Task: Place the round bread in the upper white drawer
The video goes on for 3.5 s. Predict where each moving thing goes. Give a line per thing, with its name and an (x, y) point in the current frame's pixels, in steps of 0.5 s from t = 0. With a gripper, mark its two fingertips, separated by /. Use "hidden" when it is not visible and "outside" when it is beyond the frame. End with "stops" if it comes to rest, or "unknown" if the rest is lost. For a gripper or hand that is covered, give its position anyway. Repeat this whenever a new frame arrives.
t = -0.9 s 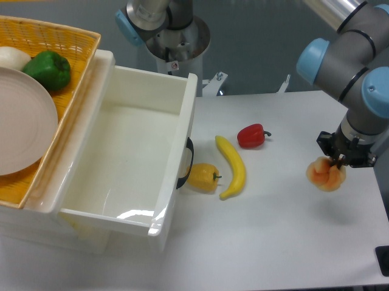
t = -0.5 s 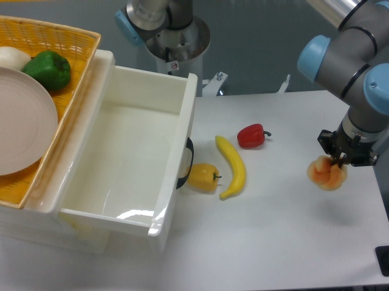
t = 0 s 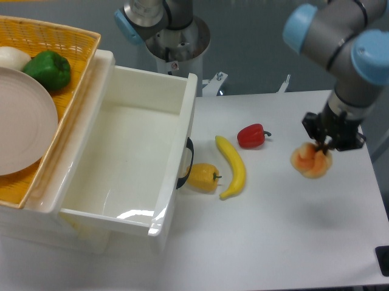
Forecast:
round bread roll: (311, 160) (274, 138) (221, 135) (173, 137) (126, 141) (96, 155) (92, 158) (92, 158)
gripper: (322, 152)/(322, 152) (280, 125)/(280, 125) (230, 123)/(230, 123) (167, 125)/(167, 125) (161, 138)/(138, 122) (158, 143)/(127, 121) (212, 139)/(177, 123) (269, 145)/(233, 131)

